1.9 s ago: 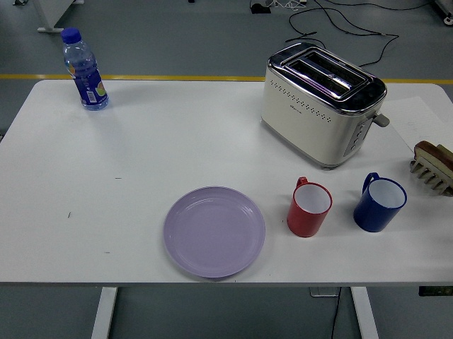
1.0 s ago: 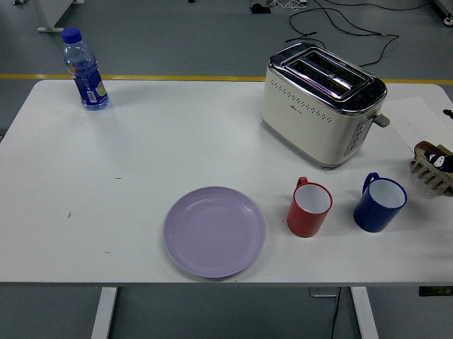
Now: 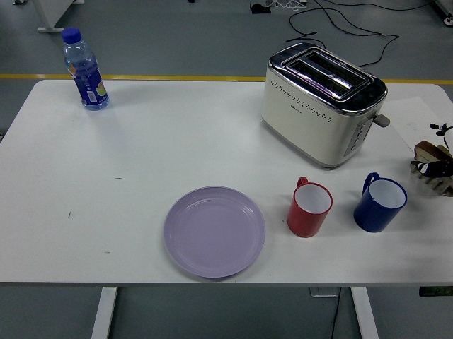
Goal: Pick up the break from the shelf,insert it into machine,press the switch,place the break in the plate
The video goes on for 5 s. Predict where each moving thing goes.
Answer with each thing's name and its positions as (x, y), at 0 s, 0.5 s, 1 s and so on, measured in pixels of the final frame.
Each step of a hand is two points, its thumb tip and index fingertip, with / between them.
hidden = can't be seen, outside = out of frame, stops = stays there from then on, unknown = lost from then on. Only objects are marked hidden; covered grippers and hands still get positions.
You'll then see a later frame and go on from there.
slice of bread: (435, 163) (435, 163) (435, 163) (435, 161) (437, 153) (447, 119) (442, 53) (392, 21) (350, 32) (326, 42) (330, 49)
black and white robot hand: (413, 163)/(431, 126) (420, 161)/(430, 134) (426, 159)/(430, 141) (431, 155)/(433, 139) (439, 141)/(442, 125) (452, 120)/(452, 105) outside (404, 2)/(410, 0) (358, 9)/(364, 1) (331, 17)/(337, 5) (335, 25)/(338, 11)

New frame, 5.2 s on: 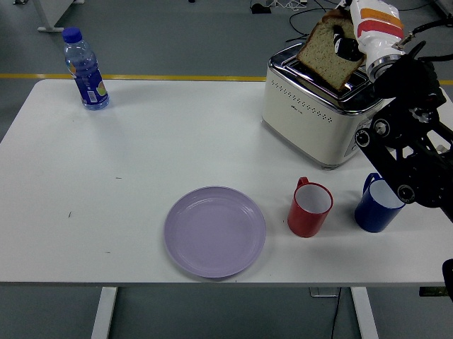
slice of bread: (332, 51) (333, 59) (325, 70) (318, 79) (316, 82) (316, 82) (316, 82) (316, 82) (316, 82) (315, 83) (314, 87)
black and white robot hand: (337, 28)/(340, 13) (339, 36)/(340, 20) (332, 50)/(336, 15) (329, 55)/(343, 3) (361, 33)/(387, 0) (408, 44)/(427, 25) (407, 102)/(413, 77) (389, 123)/(393, 105) (381, 134)/(382, 118) (383, 136)/(385, 121) (380, 141)/(382, 126)

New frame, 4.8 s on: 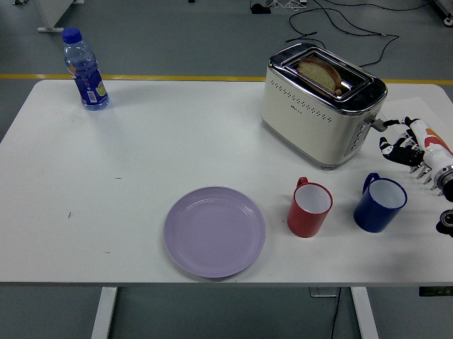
grey toaster lever: (379, 126) (375, 131) (375, 134) (382, 121) (382, 121) (382, 121) (382, 121) hidden hidden hidden hidden
black and white robot hand: (382, 138)/(384, 124) (377, 145)/(379, 130) (377, 147)/(379, 133) (402, 139)/(406, 128) (413, 117)/(427, 97) (375, 75)/(402, 43) (321, 61)/(336, 24) (299, 73)/(304, 37) (300, 77)/(307, 46) (303, 79)/(311, 52) (307, 74)/(314, 53)

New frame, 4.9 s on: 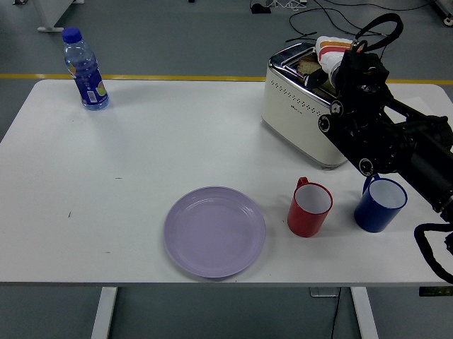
slice of bread: (316, 82) (320, 74) (332, 53) (337, 27) (303, 62) (254, 145) (223, 198) (206, 221) (207, 225) (201, 233) (203, 234)
purple plate: (214, 232) (214, 232) (214, 232) (214, 232) (214, 232) (214, 232) (214, 232) (214, 232) (214, 234) (210, 241) (210, 239)
black and white robot hand: (306, 77)/(314, 55) (313, 63)/(318, 46) (330, 32)/(334, 18) (344, 6)/(350, 1) (313, 38)/(320, 25) (259, 117)/(269, 95) (226, 169)/(236, 149) (210, 193)/(218, 175) (209, 198)/(217, 179) (203, 207)/(208, 186) (202, 206)/(199, 182)

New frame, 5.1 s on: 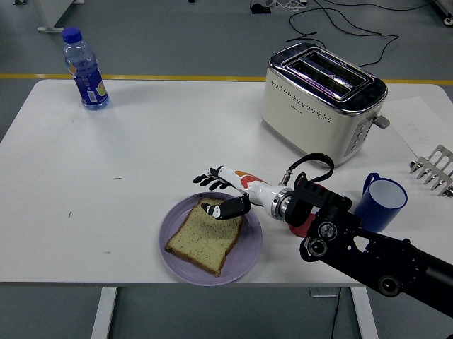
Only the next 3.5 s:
black and white robot hand: (203, 205)/(195, 181) (189, 176)/(180, 141) (315, 16)/(316, 0) outside outside outside outside outside

